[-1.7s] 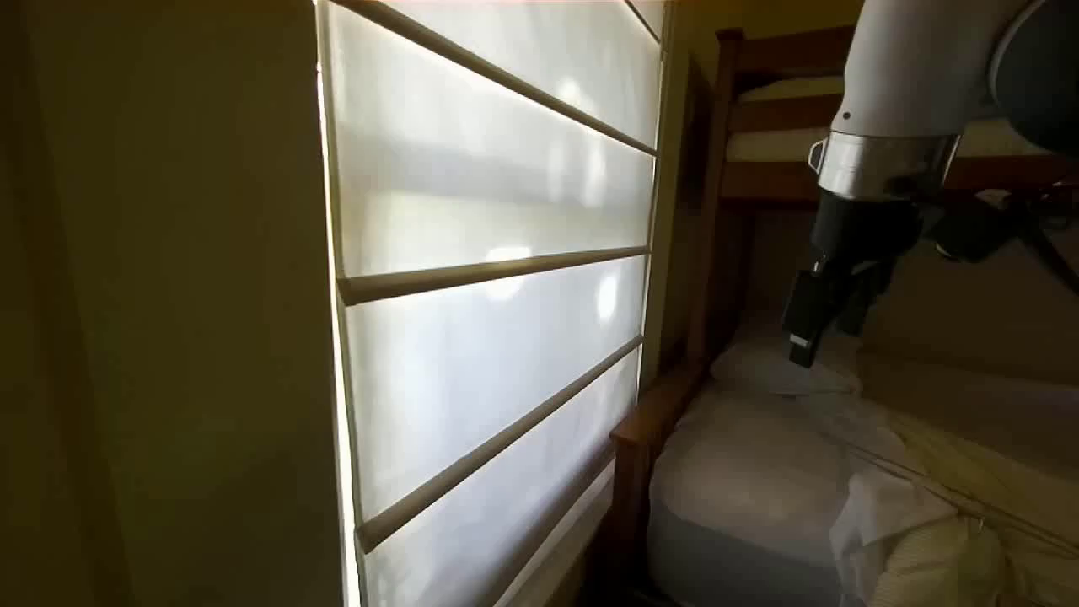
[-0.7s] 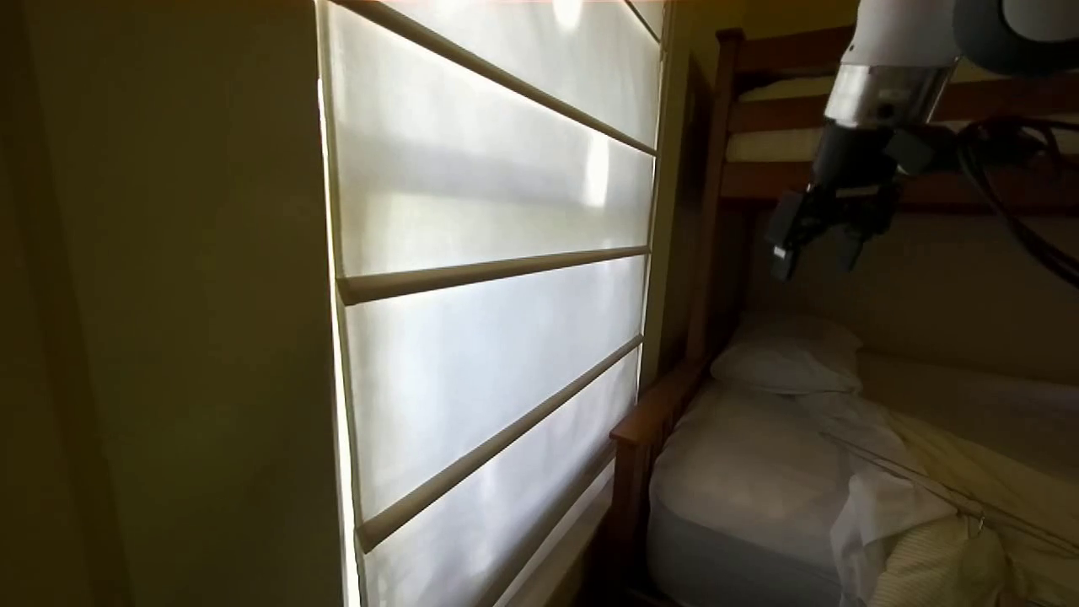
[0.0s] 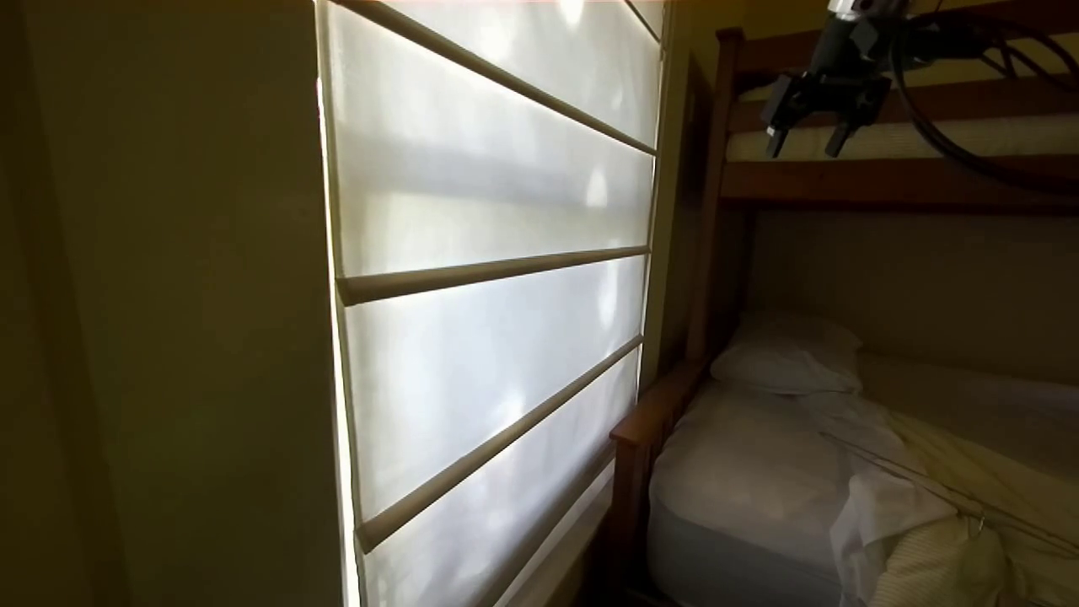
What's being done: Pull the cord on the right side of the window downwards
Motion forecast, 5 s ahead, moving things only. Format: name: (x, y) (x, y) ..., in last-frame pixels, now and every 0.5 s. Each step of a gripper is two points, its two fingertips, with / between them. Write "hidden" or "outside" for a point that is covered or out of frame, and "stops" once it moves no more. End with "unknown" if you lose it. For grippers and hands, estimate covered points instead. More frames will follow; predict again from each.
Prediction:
gripper: (828, 154)/(773, 155) (827, 154)/(771, 155) (810, 142)/(760, 141) (775, 98)/(737, 100) (756, 72)/(718, 74) (745, 56)/(714, 54) (729, 44)/(702, 38) (728, 37)/(699, 32) (715, 30)/(686, 21) (706, 31)/(676, 21) (680, 28)/(650, 17)

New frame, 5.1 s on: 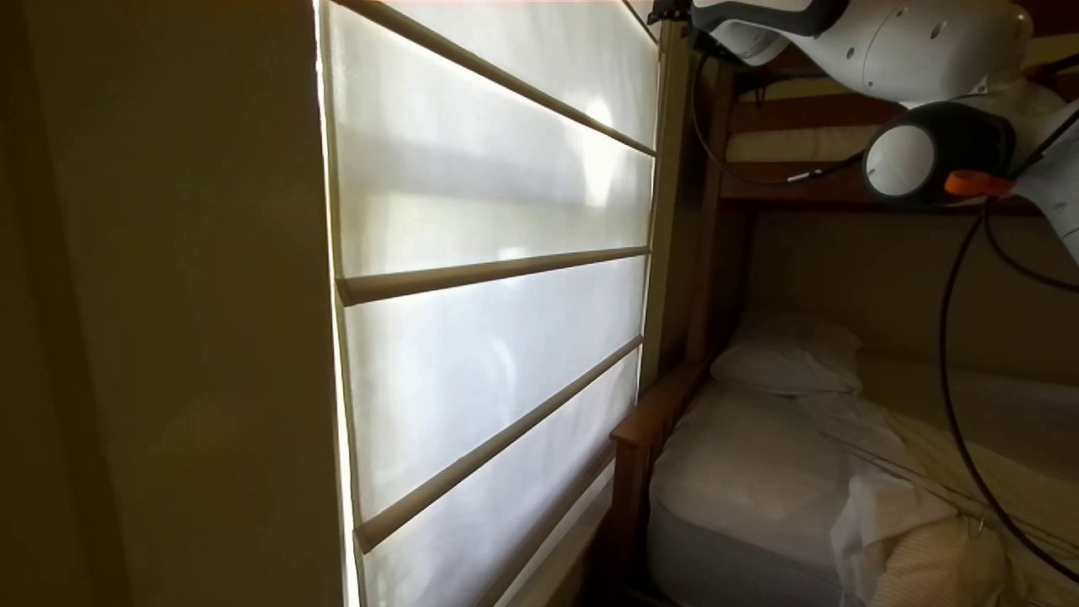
gripper: (680, 30)/(649, 18) (678, 30)/(660, 23) (663, 11)/(662, 11) (671, 14)/(658, 9) (692, 31)/(660, 21) (699, 38)/(664, 30) (691, 41)/(656, 35) (701, 31)/(665, 26) (685, 28)/(669, 26) (676, 25)/(675, 25) (655, 30)/(654, 30)

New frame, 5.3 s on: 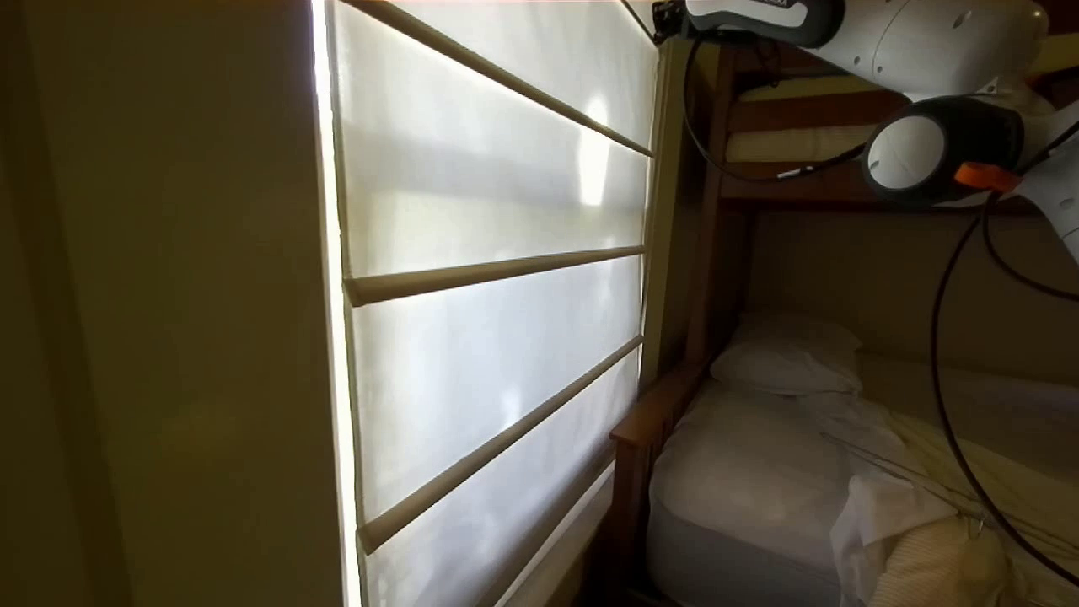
white pull cord with tassel: (664, 35) (676, 50) (674, 66) (676, 69) (676, 82) (676, 94) (677, 103) (678, 114) (682, 129) (690, 144) (691, 152)
white fabric roman blind: (484, 260) (482, 260) (484, 260) (487, 260) (486, 257) (486, 254) (486, 253) (486, 251) (486, 243) (486, 235) (486, 231)
gripper: (657, 38)/(656, 38) (677, 56)/(676, 56) (674, 85)/(673, 85) (676, 90)/(676, 90) (674, 101)/(673, 101) (682, 149)/(681, 149) (680, 175)/(679, 175) (680, 177)/(680, 177) (689, 216)/(688, 216) (701, 250)/(700, 250) (704, 261)/(703, 261)

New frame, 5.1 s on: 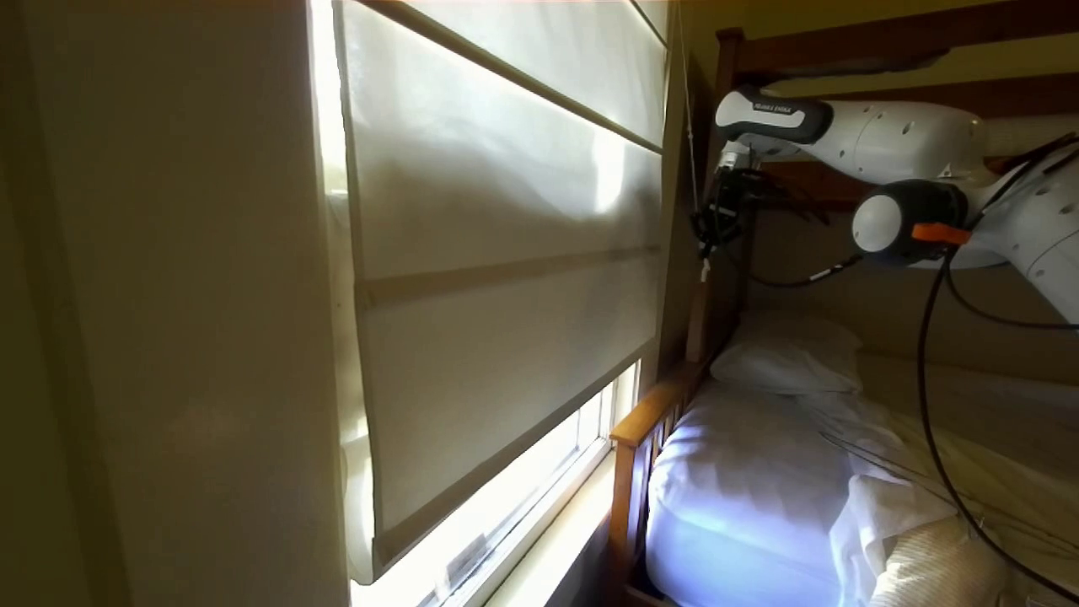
white pull cord with tassel: (691, 153) (684, 165) (683, 194) (683, 208) (685, 214) (692, 227) (697, 235) (686, 245) (679, 251) stops
white fabric roman blind: (486, 231) (486, 223) (489, 202) (489, 196) (490, 191) (492, 176) (494, 157) (497, 147) stops
gripper: (704, 261)/(703, 261) (693, 288)/(692, 287) (695, 344)/(694, 344) (698, 369)/(697, 369) (700, 373)/(699, 372) (714, 409)/(713, 408) (717, 440)/(716, 439) (723, 464)/(716, 461) (746, 452)/(723, 445) (774, 408)/(733, 401) (760, 377)/(716, 378)

